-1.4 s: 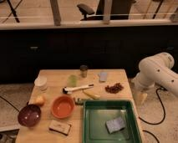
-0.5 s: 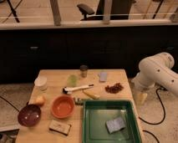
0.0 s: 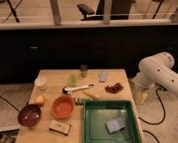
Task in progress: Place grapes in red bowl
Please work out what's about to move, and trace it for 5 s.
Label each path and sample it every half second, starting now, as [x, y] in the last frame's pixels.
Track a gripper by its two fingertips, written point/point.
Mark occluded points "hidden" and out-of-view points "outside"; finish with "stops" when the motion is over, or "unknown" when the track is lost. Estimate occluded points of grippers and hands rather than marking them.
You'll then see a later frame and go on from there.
robot's right gripper: [139, 103]/[134, 83] [136, 102]/[131, 82] [134, 100]/[129, 81] [132, 98]/[126, 80] [129, 96]/[124, 78] [128, 94]/[122, 77] [127, 94]/[121, 77] [125, 93]/[119, 77] [124, 94]/[117, 78] [124, 94]/[116, 79] [124, 95]/[116, 80]

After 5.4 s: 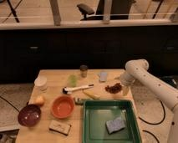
robot's right gripper: [124, 95]/[116, 81] [123, 96]/[115, 82] [123, 96]/[114, 82] [123, 97]/[114, 83] [123, 97]/[114, 83] [123, 97]/[114, 84] [124, 97]/[114, 84] [124, 98]/[114, 84] stops

